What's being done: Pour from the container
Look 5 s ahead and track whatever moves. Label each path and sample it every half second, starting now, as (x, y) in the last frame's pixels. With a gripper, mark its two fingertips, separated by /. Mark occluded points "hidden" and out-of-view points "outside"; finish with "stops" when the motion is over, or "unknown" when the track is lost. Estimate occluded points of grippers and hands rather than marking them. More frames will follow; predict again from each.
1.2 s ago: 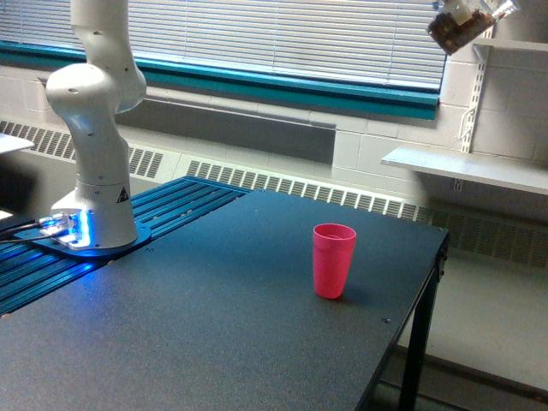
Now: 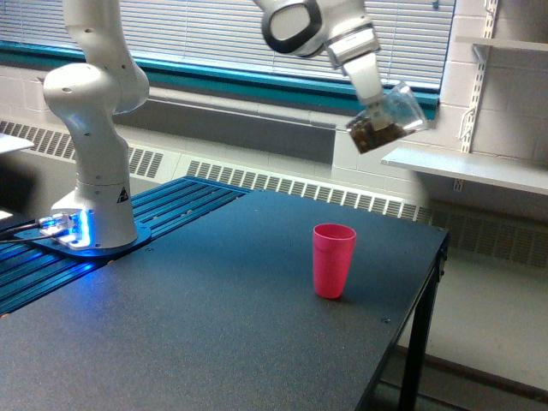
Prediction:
clear glass container: (387, 119) (352, 134) (319, 158) (301, 171) (288, 180) (285, 185) (293, 188) stops
gripper: (381, 130)/(381, 130) (346, 144)/(345, 144) (313, 168)/(313, 168) (294, 180)/(294, 179) (283, 187)/(283, 187) (282, 192)/(281, 192) (289, 196)/(288, 195) stops

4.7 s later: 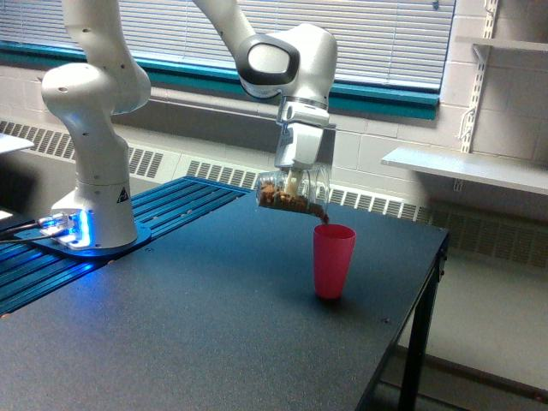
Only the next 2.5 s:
clear glass container: (294, 190) (295, 190) (294, 189) (293, 186) (292, 179) (291, 172)
gripper: (289, 196)/(288, 195) (291, 195)/(290, 195) (289, 194)/(288, 194) (289, 190)/(288, 190) (287, 183)/(286, 183) (287, 173)/(286, 173)

